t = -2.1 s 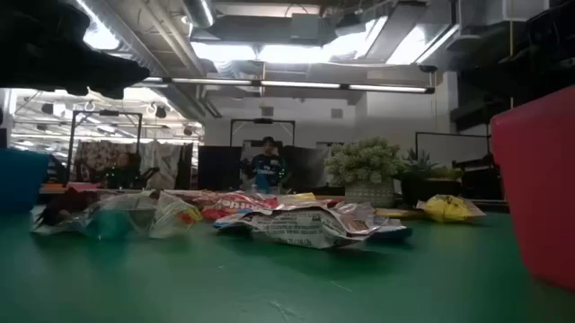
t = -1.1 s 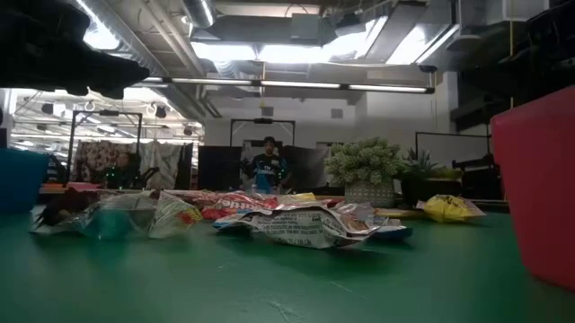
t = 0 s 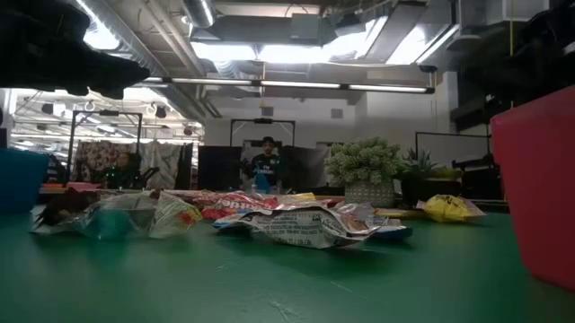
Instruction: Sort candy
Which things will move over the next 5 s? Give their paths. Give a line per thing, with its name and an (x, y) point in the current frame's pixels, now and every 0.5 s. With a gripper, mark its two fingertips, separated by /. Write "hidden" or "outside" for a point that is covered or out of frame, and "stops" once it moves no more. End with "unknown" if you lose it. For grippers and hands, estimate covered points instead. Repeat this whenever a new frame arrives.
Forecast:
yellow candy packet: (450, 209) (450, 209) (450, 209) (450, 209) (450, 209) (450, 209) (456, 208) (453, 195) (486, 129) (562, 29) hidden
robot's right gripper: (464, 56)/(463, 57) outside/(466, 18) outside (439, 28)/(425, 51) (446, 117)/(434, 125) (454, 184)/(444, 178) (465, 208)/(456, 202) (468, 204)/(467, 203) (468, 131)/(468, 131) outside outside

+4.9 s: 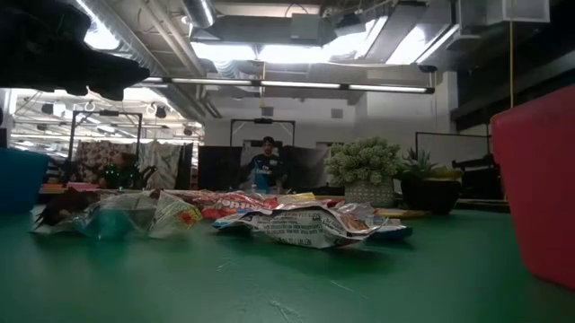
red plastic bin: (542, 184) (542, 184) (542, 184) (542, 184) (542, 184) (538, 183) (534, 183) (530, 182) stops

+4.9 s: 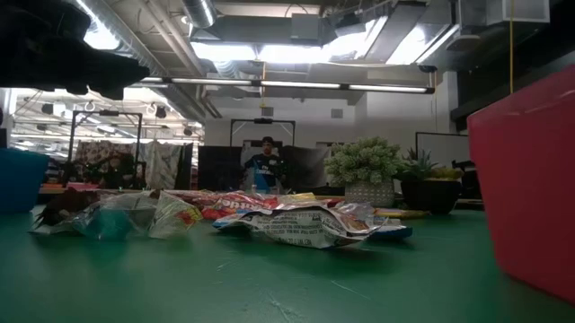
flat yellow candy packet: (398, 214) (398, 214) (398, 214) (398, 214) (398, 214) (398, 214) (398, 214) (398, 214) (399, 212) (399, 211) (422, 187)
robot's left gripper: (147, 68)/(136, 62) (147, 67)/(137, 62) (148, 55)/(139, 47) (145, 35)/(133, 24) (153, 48)/(144, 38) stops
robot's right gripper: outside outside outside outside outside (402, 75)/(411, 98) (363, 123)/(381, 122) (392, 205)/(395, 187) (400, 209)/(399, 200) (401, 206)/(401, 204) (414, 177)/(414, 177)

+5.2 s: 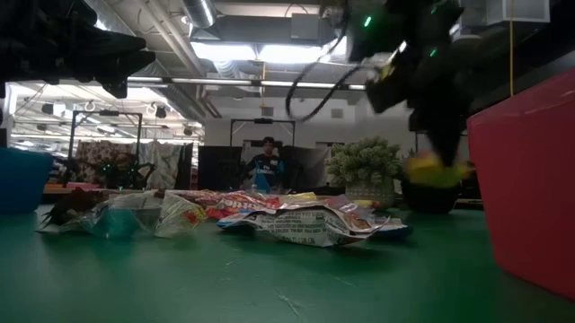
robot's left gripper: (153, 52)/(144, 42) (151, 50)/(141, 40) (151, 50)/(141, 40) (154, 49)/(145, 38) (172, 19)/(162, 8) outside (222, 81)/(209, 75) (202, 141)/(187, 141) (183, 178)/(163, 181) (184, 183)/(162, 189) (183, 186)/(161, 192)
robot's right gripper: (449, 148)/(448, 149) outside outside outside outside outside outside outside outside outside outside

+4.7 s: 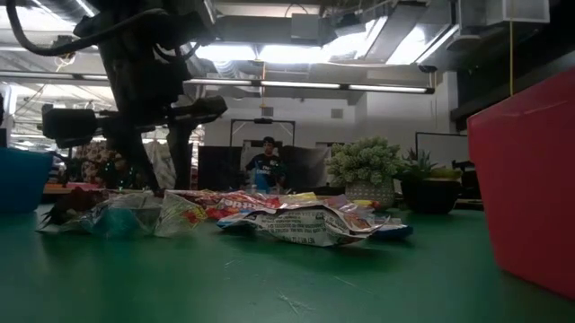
brown candy packet: (164, 198) (164, 198) (174, 199) (184, 200) (203, 165) (137, 119) (27, 97) hidden hidden hidden hidden
robot's left gripper: (184, 184)/(162, 191) (175, 193)/(152, 200) (192, 204)/(170, 212) (192, 206)/(178, 211) (208, 170)/(207, 170) (132, 100)/(132, 100) (10, 84)/(10, 84) outside outside outside (114, 116)/(97, 113)
robot's right gripper: outside outside outside outside outside/(510, 31) outside/(486, 32) outside/(478, 25) (484, 4)/(467, 42) (431, 35)/(421, 60) (413, 65)/(391, 76) (408, 85)/(372, 88)

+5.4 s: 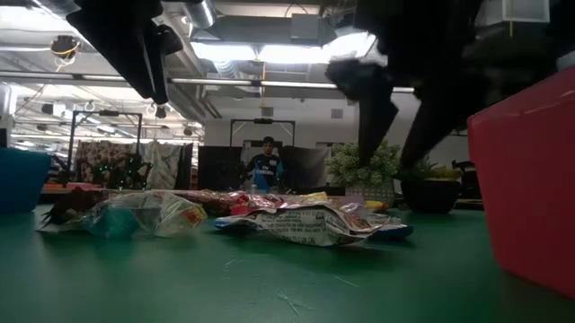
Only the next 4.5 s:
blue and white candy packet: (385, 231) (384, 231) (373, 231) (373, 231) (377, 230) (388, 229) hidden hidden hidden hidden
robot's left gripper: (164, 102)/(151, 96) (165, 101)/(153, 95) (165, 101)/(153, 95) (165, 101)/(153, 95) (167, 100)/(155, 94) (170, 98)/(159, 91) (176, 94)/(165, 86) (183, 89)/(173, 79) (184, 89)/(173, 79) (202, 77)/(195, 66)
robot's right gripper: (397, 148)/(359, 143) (407, 209)/(366, 199) (391, 203)/(350, 192) (387, 215)/(349, 205) (418, 225)/(374, 218) (413, 222)/(392, 219) (418, 146)/(394, 150) outside/(472, 14) outside outside

